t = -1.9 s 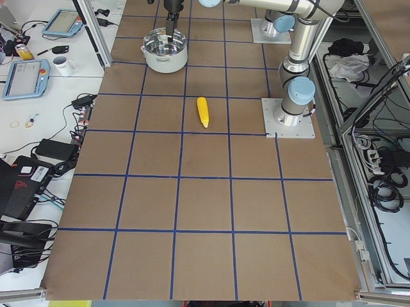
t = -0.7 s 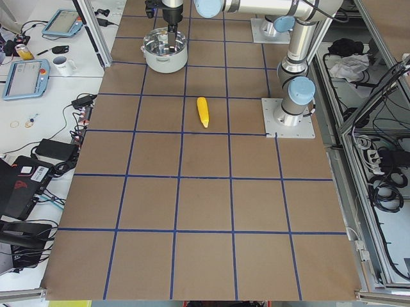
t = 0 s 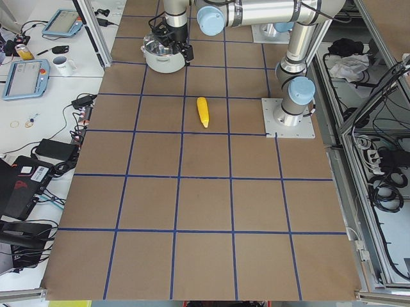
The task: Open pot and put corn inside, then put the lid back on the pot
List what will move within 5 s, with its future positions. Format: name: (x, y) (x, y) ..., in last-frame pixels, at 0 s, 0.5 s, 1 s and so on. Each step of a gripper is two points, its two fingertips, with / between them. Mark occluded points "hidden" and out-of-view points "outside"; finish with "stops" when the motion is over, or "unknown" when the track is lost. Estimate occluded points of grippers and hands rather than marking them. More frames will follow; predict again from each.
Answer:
robot's left gripper: (187, 65)/(176, 54) (195, 76)/(178, 70) (202, 81)/(182, 80) (204, 86)/(186, 88) (211, 88)/(193, 91) (213, 91)/(196, 95) (212, 98)/(196, 101) (209, 102)/(192, 104) (211, 105)/(195, 107) stops
robot's right gripper: outside outside outside outside outside outside (161, 16)/(164, 8) (155, 35)/(159, 27) (157, 38)/(160, 30) (159, 39)/(162, 31) (161, 38)/(162, 33)

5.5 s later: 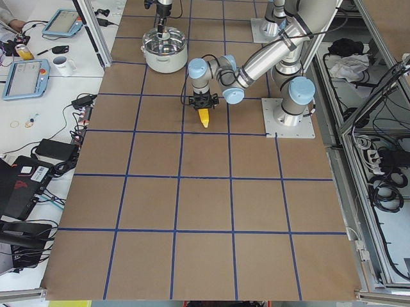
yellow corn cob: (203, 112) (205, 113) (200, 111) (182, 96) (168, 71) (156, 48) (159, 43) (163, 38) (165, 36) (164, 40) (164, 44)
glass pot lid: (165, 41) (170, 14) (191, 2) (195, 0) hidden hidden hidden hidden hidden hidden hidden
robot's left gripper: (214, 107)/(198, 109) (212, 109)/(199, 110) (205, 109)/(200, 109) (186, 95)/(180, 96) (175, 70)/(169, 71) (156, 45)/(150, 45) (158, 33)/(152, 33) (165, 33)/(160, 33) (168, 35)/(163, 35) (167, 35)/(162, 35) (171, 31)/(157, 30)
robot's right gripper: (159, 33)/(161, 28) (167, 6)/(168, 1) outside outside stops

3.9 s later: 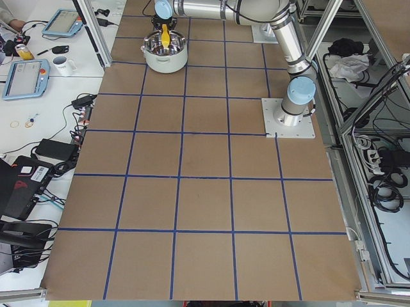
yellow corn cob: (165, 35) (165, 39) (164, 43) (163, 47) stops
glass pot lid: hidden hidden hidden hidden hidden (172, 8) (169, 20) (166, 32) (165, 37) stops
robot's left gripper: (168, 35)/(163, 35) (167, 35)/(162, 35) (170, 33)/(158, 32) (171, 22)/(154, 20) (164, 27)/(145, 25) (175, 36)/(155, 31) (191, 26)/(172, 19) (185, 34)/(167, 28) (185, 32)/(171, 22) (189, 26)/(182, 13) (187, 28)/(181, 15)
robot's right gripper: outside outside outside outside outside (167, 4)/outside (160, 28)/(162, 23) (160, 31)/(161, 26) (162, 34)/(163, 29) stops

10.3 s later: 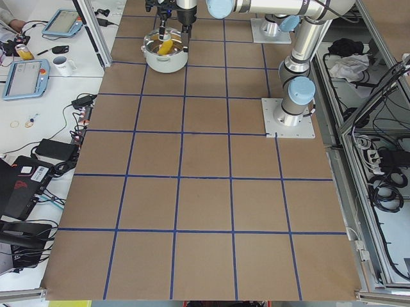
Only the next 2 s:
robot's right gripper: (161, 38)/(162, 33) (160, 37)/(162, 28) (161, 16)/(163, 7) outside outside

